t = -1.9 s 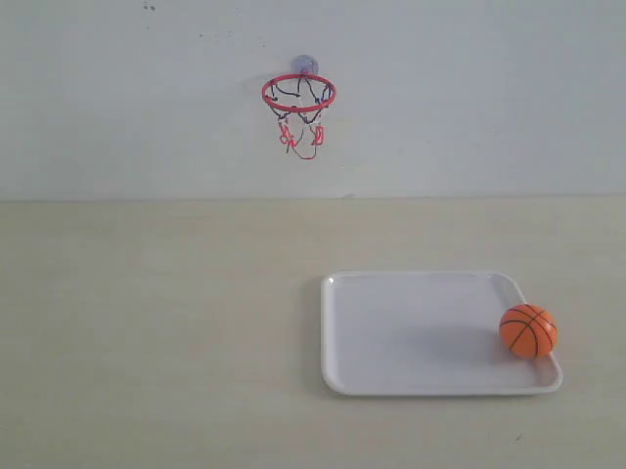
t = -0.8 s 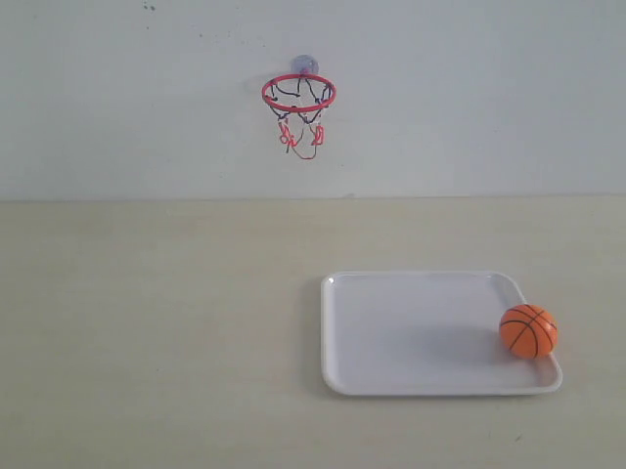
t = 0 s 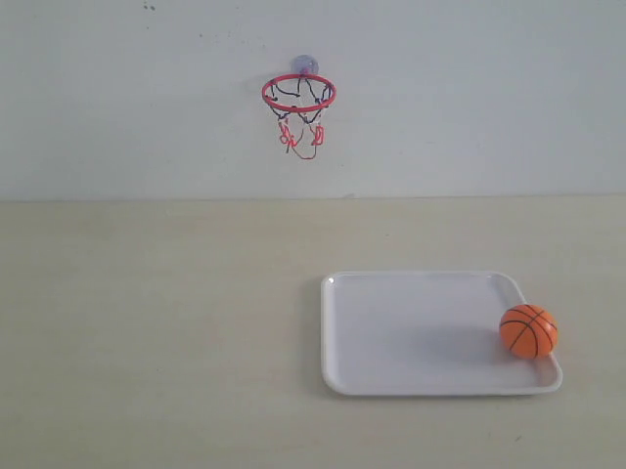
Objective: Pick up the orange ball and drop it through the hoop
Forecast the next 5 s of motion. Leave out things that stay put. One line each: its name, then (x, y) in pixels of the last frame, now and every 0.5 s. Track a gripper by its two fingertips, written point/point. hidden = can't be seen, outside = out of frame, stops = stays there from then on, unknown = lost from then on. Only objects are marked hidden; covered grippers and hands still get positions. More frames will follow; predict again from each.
small orange basketball: (528, 331) (528, 331) (528, 331) (528, 331) (528, 331) (528, 331) (528, 331) (528, 331) (529, 334) (517, 286) (469, 214)
robot's right gripper: outside outside outside outside (539, 247)/(539, 247) (566, 263)/(568, 262) (523, 303)/(579, 295) (513, 328)/(566, 320) (500, 334)/(544, 329) (491, 305)/(537, 306) (485, 135)/(535, 141)

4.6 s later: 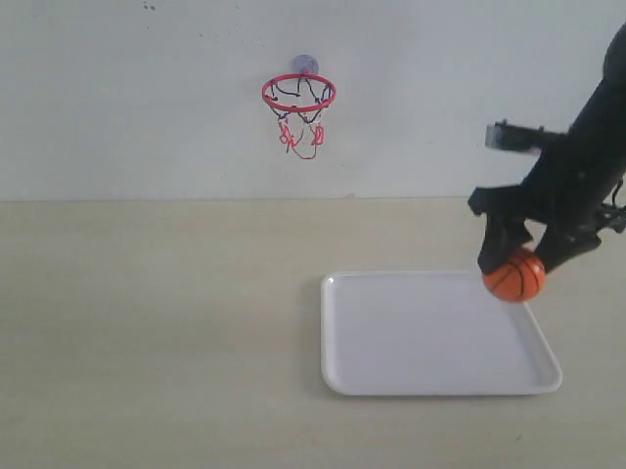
small orange basketball: (514, 274) (458, 199) (402, 125) (332, 106) (315, 89) (310, 71) (306, 54) (305, 57) (303, 60) (302, 73) (301, 95)
robot's right gripper: (482, 269)/(529, 273) (464, 118)/(509, 125) (382, 115)/(411, 120) (301, 138)/(333, 119) (289, 81)/(322, 67) (323, 14)/(354, 19) (291, 44)/(321, 50) (294, 41)/(325, 50) (300, 32)/(328, 53) (289, 49)/(314, 72) (289, 41)/(320, 76)

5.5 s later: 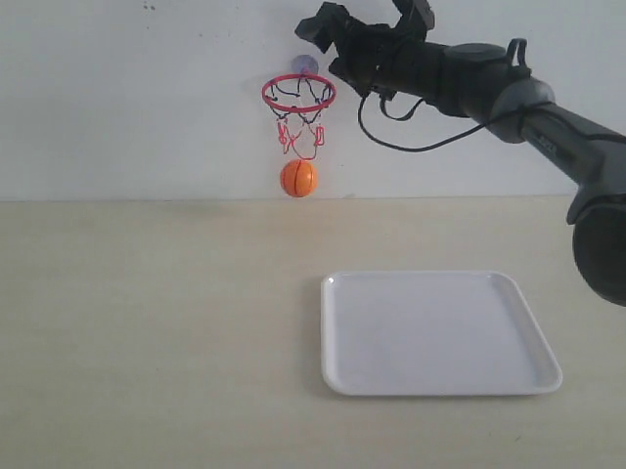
small orange basketball: (298, 179) (298, 192) stops
robot's right gripper: (300, 27)/(331, 62) (410, 64)/(410, 64) (478, 32)/(478, 32) (616, 15)/(617, 15) outside outside outside outside outside outside outside

